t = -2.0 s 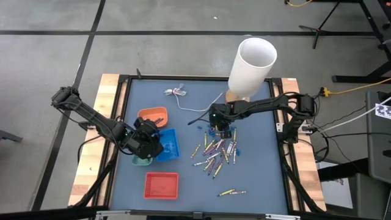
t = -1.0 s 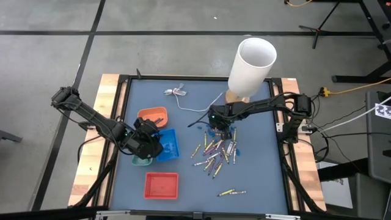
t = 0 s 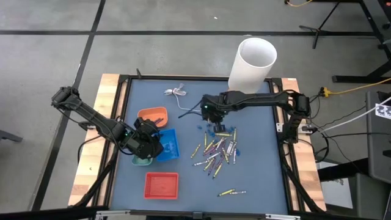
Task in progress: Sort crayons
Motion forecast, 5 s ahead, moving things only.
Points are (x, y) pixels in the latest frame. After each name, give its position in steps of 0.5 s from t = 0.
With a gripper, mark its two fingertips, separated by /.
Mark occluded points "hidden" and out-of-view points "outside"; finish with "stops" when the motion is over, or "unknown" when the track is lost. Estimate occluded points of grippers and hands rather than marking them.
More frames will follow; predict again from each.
purple crayon: (210, 119) (193, 117) (176, 115) (166, 114) (159, 114) (155, 116) (152, 120) stops
robot's left gripper: (161, 132)/(164, 136) (161, 132)/(164, 135) (162, 132)/(165, 135) (162, 132)/(165, 135) (162, 132)/(165, 135) (162, 132)/(165, 135) (164, 132)/(166, 136) (182, 141)/(183, 144) (195, 145)/(196, 148) (204, 145)/(205, 149) (201, 144)/(202, 148)
robot's right gripper: (210, 119)/(210, 118) (187, 116)/(187, 115) (169, 112)/(169, 111) (163, 111)/(163, 110) (159, 112)/(159, 111) (159, 113)/(159, 110) (160, 113)/(160, 109) (187, 107)/(187, 102) (219, 110)/(219, 106) (231, 118)/(231, 114) (237, 125)/(238, 121)

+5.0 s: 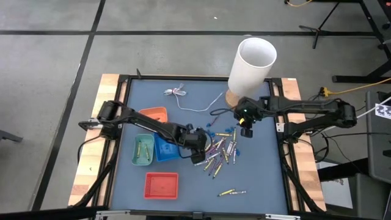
robot's left gripper: (201, 144)/(202, 148) (199, 145)/(201, 149) (199, 147)/(200, 151) (198, 148)/(199, 151) (198, 148)/(199, 150) (198, 148)/(199, 149) (199, 148)/(199, 148) (198, 144)/(198, 144) (178, 143)/(178, 143) (167, 144)/(168, 145) (171, 141)/(173, 143)

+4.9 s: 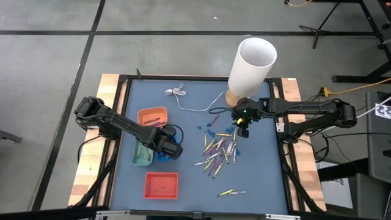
robot's left gripper: (169, 141)/(171, 143) (175, 143)/(178, 145) (175, 146)/(177, 149) (174, 146)/(177, 149) (175, 146)/(177, 149) (175, 146)/(177, 149) (175, 146)/(177, 149) (175, 146)/(177, 149) (178, 147)/(180, 150) (193, 147)/(193, 151) (201, 142)/(200, 148)
robot's right gripper: (233, 124)/(233, 120) (235, 125)/(236, 122) (238, 128)/(240, 125) (236, 134)/(238, 132) (233, 136)/(236, 134) (234, 136)/(237, 134) (234, 135)/(237, 134) (235, 133)/(236, 133) (235, 134)/(236, 134) (224, 135)/(224, 134) (210, 139)/(210, 138)

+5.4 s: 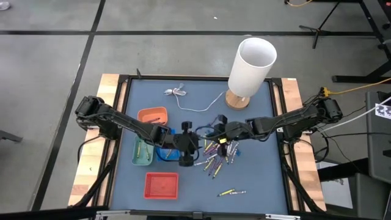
robot's left gripper: (202, 141)/(202, 147) (199, 133)/(202, 138) (202, 133)/(205, 137) (202, 132)/(205, 135) (203, 133)/(204, 134) (203, 133)/(203, 133) (190, 139)/(190, 139) (145, 148)/(146, 148) (141, 151)/(142, 152) (147, 145)/(150, 148) (157, 146)/(160, 149)
robot's right gripper: (206, 137)/(206, 137) (205, 137)/(205, 136) (205, 136)/(205, 136) (205, 136)/(205, 136) (205, 136)/(205, 136) (205, 137)/(205, 135) (210, 140)/(210, 135) (211, 140)/(212, 135) (211, 140)/(212, 135) (214, 140)/(214, 135) (231, 141)/(231, 136)

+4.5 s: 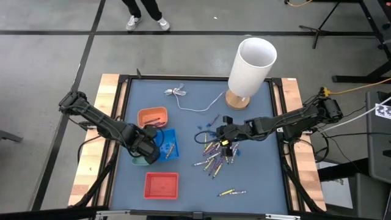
white crayon: hidden (230, 148) (230, 148) (230, 148) (230, 148) (230, 148) (230, 148) (231, 147) (228, 146) (219, 148) (198, 163)
robot's left gripper: (147, 145)/(150, 148) (157, 146)/(160, 149) (157, 146)/(160, 149) (158, 145)/(160, 148) stops
robot's right gripper: (214, 140)/(214, 135) (231, 141)/(231, 136) (237, 145)/(235, 140) (237, 146)/(236, 142) (238, 146)/(237, 142) (238, 146)/(237, 142) (238, 146)/(237, 142) (237, 145)/(237, 144) (235, 143)/(235, 143) (223, 143)/(222, 142) (197, 166)/(197, 165)

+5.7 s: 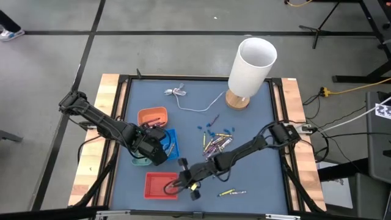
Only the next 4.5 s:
white crayon: (169, 184) (163, 182) (159, 182) stops
robot's left gripper: (161, 143)/(163, 146) (162, 143)/(164, 147) (166, 141)/(168, 145) (187, 147)/(189, 152) (197, 150)/(198, 154) (198, 159)/(198, 164) (199, 164)/(199, 169) stops
robot's right gripper: (173, 186)/(173, 185) (173, 186)/(172, 182) (190, 178)/(188, 174) (224, 156)/(221, 151) (229, 140)/(228, 136) (224, 139)/(224, 134) stops

